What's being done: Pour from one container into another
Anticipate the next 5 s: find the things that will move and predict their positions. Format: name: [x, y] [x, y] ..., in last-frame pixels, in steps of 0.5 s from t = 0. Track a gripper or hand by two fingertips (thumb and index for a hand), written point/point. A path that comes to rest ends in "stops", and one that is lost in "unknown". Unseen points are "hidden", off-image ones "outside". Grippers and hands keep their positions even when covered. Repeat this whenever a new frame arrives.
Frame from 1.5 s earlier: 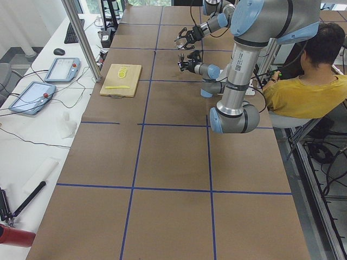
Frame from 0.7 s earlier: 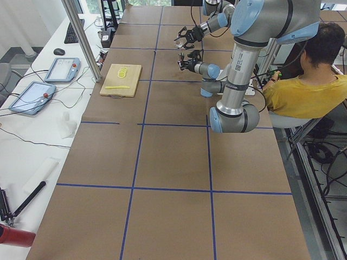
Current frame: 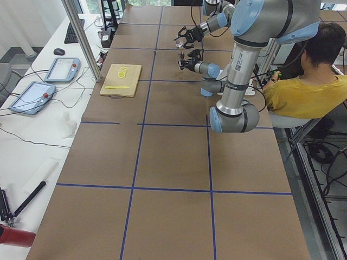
metal jigger: [182, 60] [181, 60] [181, 60] [179, 60] [177, 65] [174, 78] [172, 91] [170, 106] [168, 123] [167, 137] [168, 138]
small clear glass cup: [178, 42] [178, 42] [178, 42] [179, 39] [178, 37] [176, 34] [173, 32] stops
person's hand: [278, 75]/[278, 71] [278, 75]/[278, 71] [278, 75]/[278, 72] [278, 76]/[278, 72] [278, 76]/[278, 72] [278, 76]/[277, 72] [278, 75]/[277, 72] [281, 75]/[279, 72] [284, 75]/[282, 72] [288, 75]/[286, 71] [291, 73]/[288, 68]
robot's left gripper: [179, 63]/[181, 62] [178, 63]/[181, 62] [178, 62]/[180, 61] [175, 62]/[178, 61] [173, 64]/[175, 62] [169, 76]/[171, 75] [167, 91]/[169, 89] [164, 110]/[166, 108] [162, 134]/[163, 131] [163, 141]/[163, 138] [164, 142]/[165, 139]
robot's right gripper: [175, 48]/[172, 41] [175, 47]/[172, 40] [176, 47]/[172, 40] [176, 45]/[173, 38] [175, 41]/[173, 36] [171, 38]/[170, 34] [170, 35]/[169, 32] stops

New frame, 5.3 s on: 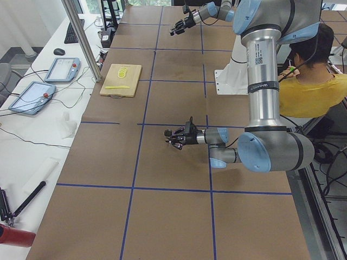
metal jigger: [168, 138] [170, 132] [172, 127] [173, 127] [174, 127] [174, 127] [175, 127] stops
person's hand: [293, 71]/[290, 67] [293, 72]/[290, 67] [293, 73]/[290, 68] [294, 73]/[291, 69] [293, 74]/[290, 70] [288, 74]/[286, 71] [284, 75]/[282, 72] stops
robot's left gripper: [166, 141]/[166, 138] [168, 133]/[169, 131] [170, 130]/[170, 127] [170, 129]/[171, 127] [171, 129]/[171, 127] [172, 129]/[172, 127] [172, 130]/[173, 127] [172, 130]/[173, 128] [173, 130]/[173, 128] [173, 132]/[174, 126] [174, 134]/[177, 123]

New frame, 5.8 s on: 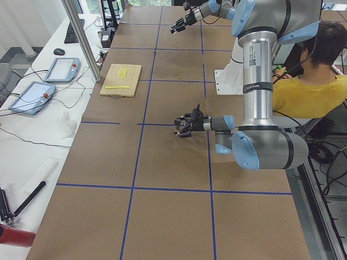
small clear glass cup: [172, 28] [172, 28] [172, 28] [172, 28] [172, 28] [172, 28] [171, 31] [169, 33] [168, 36] [169, 39] [170, 41]
robot's left gripper: [174, 132]/[177, 120] [177, 132]/[180, 120] [181, 137]/[186, 125] [187, 138]/[192, 127] [190, 141]/[196, 129] [183, 150]/[190, 139] [166, 161]/[174, 148] [149, 163]/[157, 150] [142, 162]/[149, 148] stops
robot's right gripper: [170, 32]/[170, 29] [170, 32]/[170, 29] [170, 31]/[170, 29] [170, 32]/[170, 29] [170, 32]/[170, 29] [170, 32]/[170, 29] [169, 33]/[169, 30] [167, 36]/[167, 32] [164, 40]/[165, 36] [165, 42]/[166, 39] [167, 44]/[167, 41]

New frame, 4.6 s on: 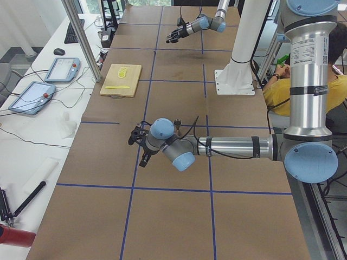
small clear glass cup: [169, 39] [171, 41] [173, 43] [175, 44] [176, 44] stops
person's hand: [284, 68]/[282, 64] [283, 70]/[279, 67] [282, 73]/[277, 69] stops
robot's right gripper: [165, 43]/[166, 39] [167, 44]/[168, 41] [170, 47]/[170, 44] [172, 48]/[173, 45] [173, 48]/[173, 45] [174, 48]/[174, 45] stops

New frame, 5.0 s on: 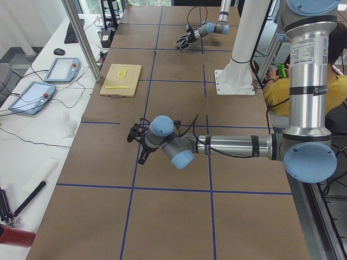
person's hand: [280, 74]/[276, 69] [280, 74]/[276, 69] [280, 74]/[276, 69] [281, 74]/[277, 69] [281, 74]/[278, 70] [284, 72]/[282, 67] [286, 69]/[286, 64] [289, 67]/[290, 61] [293, 67]/[294, 62] [289, 63]/[294, 63] [284, 60]/[294, 63]
robot's left gripper: [141, 161]/[148, 146] [141, 160]/[148, 145] [141, 160]/[148, 145] [141, 161]/[148, 146] [138, 164]/[145, 149] [127, 169]/[136, 154] [124, 170]/[132, 154] [136, 172]/[144, 155] [138, 187]/[148, 170] [134, 187]/[141, 168] [131, 180]/[138, 161]
robot's right gripper: [176, 49]/[176, 44] [179, 45]/[178, 40] [184, 42]/[183, 37] [189, 41]/[188, 36] [185, 33]/[184, 29] [176, 22]/[175, 18] [170, 10]/[168, 5] [172, 5]/[171, 2] [172, 5]/[172, 1] stops

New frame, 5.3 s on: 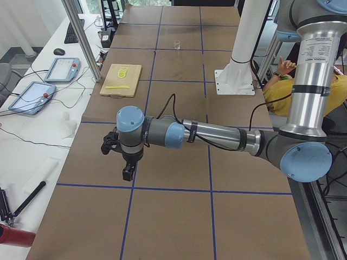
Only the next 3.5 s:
person's hand: [281, 58]/[294, 63] [286, 64]/[295, 66] [292, 71]/[297, 68] [295, 74]/[297, 70] [295, 74]/[298, 70] [295, 72]/[298, 67] [296, 65]/[298, 59] [297, 64]/[298, 58]
robot's left gripper: [130, 178]/[138, 160] [131, 176]/[138, 158] [132, 178]/[140, 160] [136, 182]/[141, 163] [143, 185]/[145, 165] stops

